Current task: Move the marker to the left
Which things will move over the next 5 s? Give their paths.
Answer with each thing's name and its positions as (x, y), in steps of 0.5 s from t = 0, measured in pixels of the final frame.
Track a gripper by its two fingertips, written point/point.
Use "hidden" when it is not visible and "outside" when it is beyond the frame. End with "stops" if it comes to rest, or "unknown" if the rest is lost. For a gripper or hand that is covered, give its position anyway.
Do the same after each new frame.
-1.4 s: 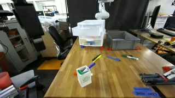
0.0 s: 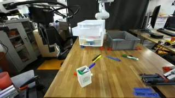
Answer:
gripper: (53, 51)/(46, 44) (54, 49)/(47, 43) (64, 52)/(56, 47) (70, 60)/(63, 54) (70, 59)/(63, 54) (66, 64)/(63, 57) (68, 70)/(69, 62) (74, 73)/(77, 65) (75, 75)/(78, 67) (75, 77)/(78, 72) (78, 74)/(79, 72)

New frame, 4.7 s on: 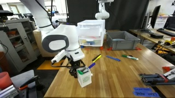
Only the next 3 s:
white marker with orange cap: (83, 74) (84, 71) (81, 69) (78, 66) (74, 64) stops
gripper: (76, 77)/(78, 72) (79, 73)/(79, 71) (78, 64)/(78, 63) (71, 60)/(71, 58) (71, 65)/(70, 64) (72, 66)/(69, 61) (70, 61)/(65, 55)

